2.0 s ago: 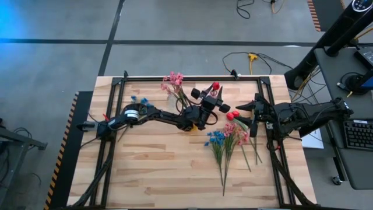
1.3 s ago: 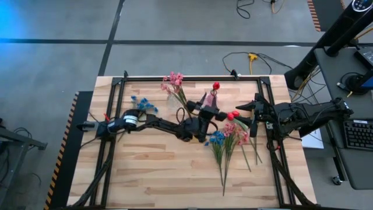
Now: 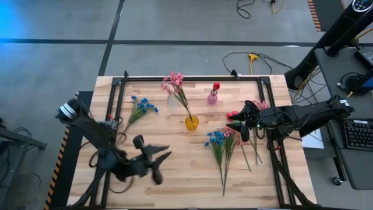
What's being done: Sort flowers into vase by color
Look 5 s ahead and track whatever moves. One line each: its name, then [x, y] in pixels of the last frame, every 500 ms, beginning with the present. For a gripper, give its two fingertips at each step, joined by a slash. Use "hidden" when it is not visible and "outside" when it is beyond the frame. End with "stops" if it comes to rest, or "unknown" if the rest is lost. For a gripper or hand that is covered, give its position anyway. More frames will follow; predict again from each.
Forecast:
blue flower bunch: [217, 148] [217, 148] [217, 148] [217, 148] [217, 148] [217, 147] [215, 145] [213, 141] [211, 136] [203, 144] [189, 162]
robot's left gripper: [169, 148]/[171, 152] [156, 152]/[156, 156] [149, 131]/[149, 134] [149, 139]/[149, 142] [149, 133]/[150, 136] [149, 127]/[150, 133] [150, 128]/[151, 134] [156, 133]/[158, 139] [163, 143]/[164, 150] [170, 147]/[171, 158] [186, 154]/[186, 166]
robot's right gripper: [227, 124]/[228, 118] [222, 133]/[224, 129] [222, 144]/[227, 140] [218, 158]/[225, 151] [215, 159]/[223, 152] [214, 158]/[220, 153] [216, 155]/[217, 154] [219, 145]/[219, 145] [216, 140]/[216, 140] [203, 155]/[203, 155] [186, 163]/[186, 163]

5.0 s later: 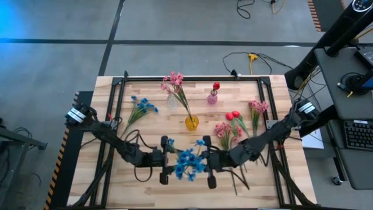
blue flower bunch: [189, 162] [179, 159] [176, 151] [167, 137] [158, 115] [148, 92] [142, 82] [137, 81] [139, 78] [144, 76] [148, 77]
robot's left gripper: [186, 154]/[186, 166] [188, 154]/[188, 161] [188, 156]/[188, 157] [171, 139]/[172, 139] [157, 106]/[157, 106] [158, 98]/[158, 98] [160, 91]/[160, 91] [154, 90]/[154, 90] [155, 84]/[155, 84] [161, 83]/[161, 83] [163, 85]/[163, 85]
robot's right gripper: [186, 163]/[186, 163] [181, 162]/[181, 161] [183, 164]/[183, 155] [195, 157]/[195, 146] [195, 153]/[195, 142] [196, 129]/[197, 119] [200, 119]/[202, 110] stops

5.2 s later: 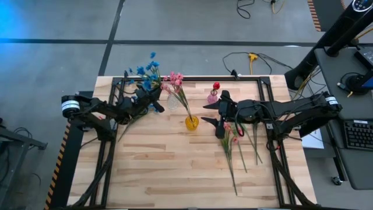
blue flower bunch: [149, 78] [150, 78] [155, 78] [154, 80] [154, 80] [154, 81] [153, 82] [156, 83] [158, 82] [163, 80] [163, 79]
robot's left gripper: [163, 85]/[163, 85] [164, 85]/[164, 85] [166, 85]/[166, 85] [166, 85]/[167, 86] [166, 86]/[167, 87] [166, 86]/[168, 88] [165, 86]/[169, 90] [164, 86]/[169, 92] [161, 85]/[166, 92] [158, 87]/[163, 93] [155, 93]/[160, 99]

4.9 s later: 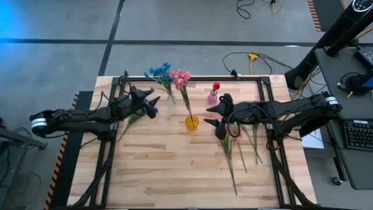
pink flower bunch: [227, 144] [227, 144] [227, 144] [227, 144] [227, 144] [227, 144] [226, 145] [221, 143] [210, 136] [201, 128] [198, 123]
red tulip: [236, 136] [236, 136] [236, 136] [236, 136] [236, 136] [236, 136] [236, 136] [232, 136] [218, 136] [206, 135] [206, 135]
robot's left gripper: [155, 91]/[160, 97] [159, 104]/[161, 111] stops
robot's right gripper: [204, 119]/[206, 111] [216, 125]/[220, 118] [221, 145]/[226, 140] [224, 152]/[232, 145] [221, 150]/[229, 144] [222, 148]/[227, 144] [223, 147]/[225, 145] [221, 146]/[222, 146] [205, 140]/[206, 140] [198, 135]/[198, 134] [192, 131]/[192, 130]

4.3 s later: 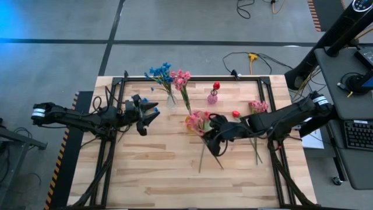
pink flower bunch: [202, 130] [199, 125] [196, 119] [195, 112] [196, 103] [198, 93] [195, 94] [192, 93] [193, 95] [193, 97] [194, 98]
robot's right gripper: [202, 136]/[202, 136] [194, 132]/[194, 131] [192, 130]/[192, 129] [191, 118]/[191, 117] [196, 104]/[196, 104] [195, 103]/[196, 102] [193, 102]/[193, 102] [191, 103]/[191, 102] [192, 104]/[192, 103] [192, 105]/[192, 104] [193, 107]/[193, 106]

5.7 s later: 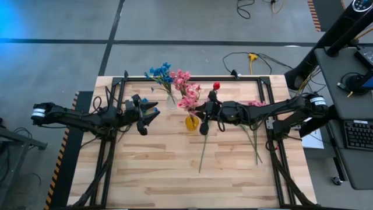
pink flower bunch: [189, 101] [190, 101] [184, 103] [181, 107] stops
robot's left gripper: [158, 104]/[160, 112] [158, 104]/[160, 112] [158, 104]/[160, 112] [158, 104]/[160, 112] [160, 119]/[159, 128] [151, 132]/[155, 139] [139, 140]/[145, 147] [134, 128]/[140, 133] [132, 119]/[139, 123] [131, 116]/[137, 120] [131, 117]/[135, 120]
robot's right gripper: [189, 109]/[190, 109] [189, 109]/[190, 109] [189, 112]/[191, 106] [192, 114]/[194, 107] [199, 122]/[200, 113] [204, 128]/[205, 119] [205, 130]/[206, 122] [205, 135]/[206, 126] stops

